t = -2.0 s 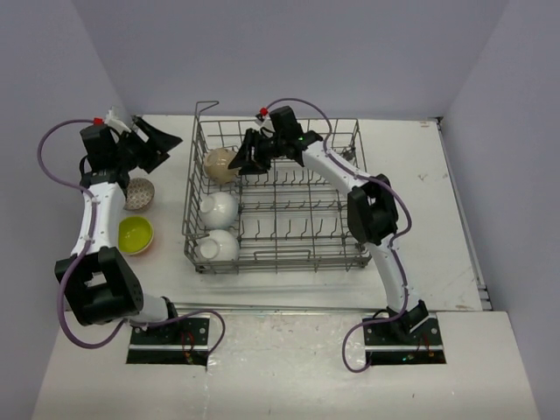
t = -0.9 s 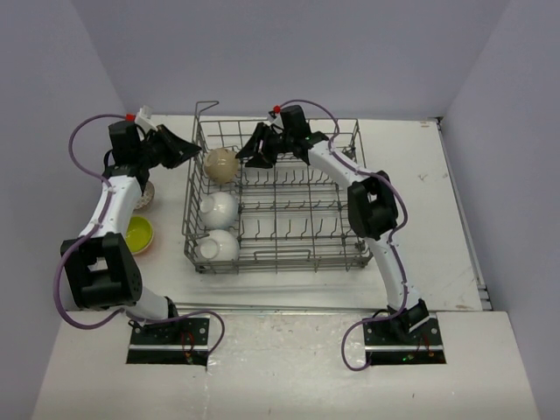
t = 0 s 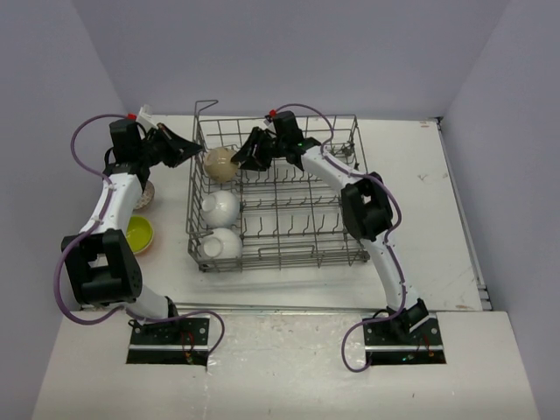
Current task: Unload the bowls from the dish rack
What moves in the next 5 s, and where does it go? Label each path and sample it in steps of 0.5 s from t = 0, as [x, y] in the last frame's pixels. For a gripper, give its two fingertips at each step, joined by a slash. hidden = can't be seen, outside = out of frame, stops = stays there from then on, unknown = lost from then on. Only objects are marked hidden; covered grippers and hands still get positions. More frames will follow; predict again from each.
beige bowl: [221, 165] [220, 164] [219, 163] [216, 162] [214, 163] [215, 162] [224, 150] [264, 124] [354, 135] [413, 173] [422, 185]
robot's right gripper: [232, 161]/[240, 168] [230, 160]/[236, 164] [226, 160]/[230, 164] [217, 157]/[220, 160] [211, 158]/[211, 159] [214, 159]/[214, 159] [218, 151]/[218, 152] [255, 116]/[256, 116] [353, 137]/[354, 137] [404, 169]/[405, 169] [407, 182]/[408, 182]

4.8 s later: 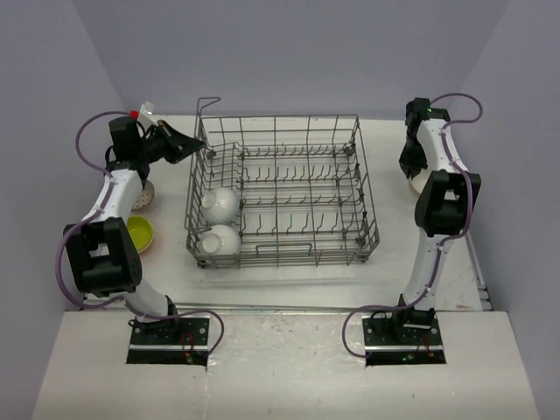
robot's right gripper: [411, 178]/[412, 178] [406, 183]/[407, 184] [400, 182]/[413, 185] [349, 118]/[367, 124] [251, 172]/[260, 179] [227, 179]/[235, 186] [230, 194]/[241, 202] [227, 196]/[241, 205] [224, 198]/[237, 206] [224, 202]/[230, 208] [212, 198]/[212, 198]

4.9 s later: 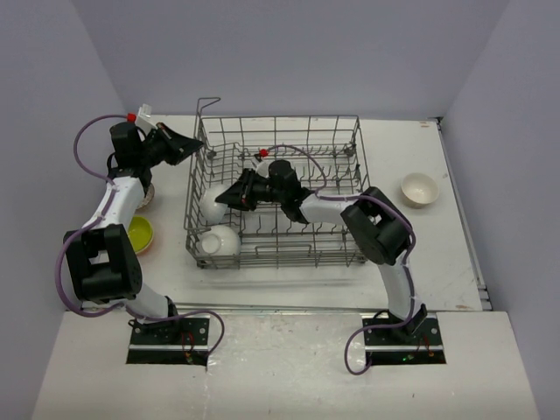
white bowl: [214, 204] [212, 205] [228, 186] [317, 136] [430, 178] [428, 181] [425, 182] stops
robot's right gripper: [216, 201]/[218, 204] [211, 198]/[211, 199] [217, 185]/[217, 186] [322, 115]/[322, 115] [416, 183]/[416, 183] [409, 173]/[410, 173] [409, 180]/[409, 180] [408, 180]/[408, 180] [403, 173]/[415, 176] [338, 137]/[356, 142] [250, 194]/[260, 201]

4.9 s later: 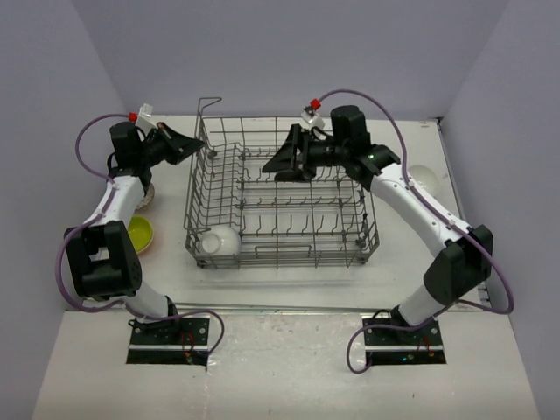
white bowl: [220, 242] [220, 243] [208, 244] stops
wire dish rack: [277, 192] [277, 193] [272, 198] stops
robot's right gripper: [263, 170]/[274, 178] [245, 221]/[252, 225] [233, 237]/[238, 243] [222, 238]/[232, 240] [234, 230]/[242, 231] [252, 244]/[252, 244] [260, 237]/[260, 237] [264, 227]/[264, 227] [248, 197]/[259, 196] [222, 220]/[234, 218] [230, 240]/[242, 238]

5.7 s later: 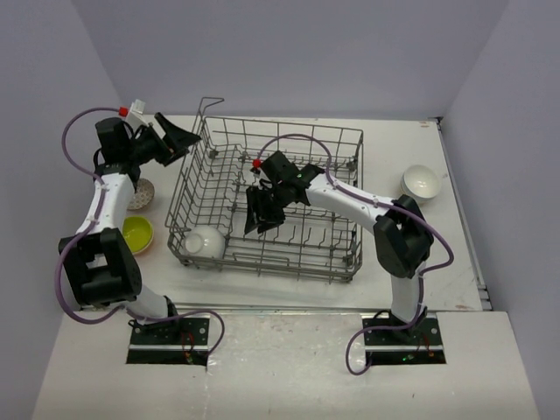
white bowl: [204, 243] [206, 243] [218, 242] [220, 241] [220, 241] [220, 241] [220, 241] [220, 241] [218, 241] [213, 241] [213, 241]
wire dish rack: [271, 200] [271, 199] [276, 191] stops
robot's left gripper: [187, 149]/[198, 137] [164, 139]/[175, 125] [168, 153]/[178, 140] [170, 160]/[181, 146] [174, 157]/[178, 152] [177, 156]/[178, 154] [183, 162]/[185, 160] [184, 162]/[186, 160] [185, 163]/[186, 161] stops
robot's right gripper: [247, 231]/[258, 231] [260, 229]/[260, 229] [267, 215]/[267, 215] [251, 206]/[256, 205] [234, 225]/[242, 223] [223, 234]/[231, 232] [222, 238]/[230, 236] [221, 242]/[225, 241] [216, 239]/[220, 238] [211, 238]/[215, 237] [225, 238]/[232, 237]

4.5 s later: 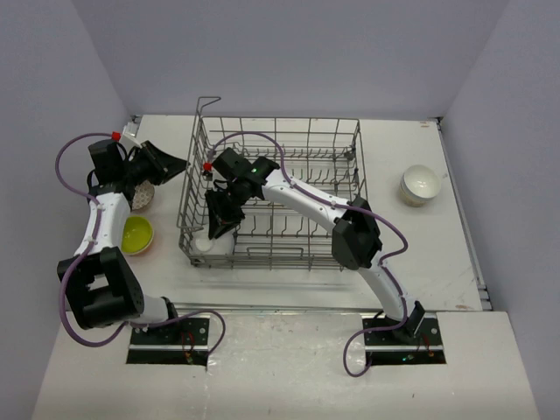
robot's left gripper: [187, 164]/[188, 162] [188, 165]/[190, 163] [180, 171]/[189, 159] [172, 163]/[181, 150] [172, 164]/[182, 154] [178, 175]/[189, 167] [183, 174]/[188, 171] [188, 172]/[188, 172] [188, 171]/[188, 171] stops
robot's right gripper: [211, 238]/[215, 237] [222, 237]/[229, 236] [232, 243]/[240, 242] [231, 247]/[238, 247] [227, 243]/[234, 245] [229, 240]/[236, 243] [229, 231]/[236, 234] [229, 229]/[237, 232] [232, 236]/[242, 238] [227, 239]/[238, 241] [223, 240]/[233, 243]

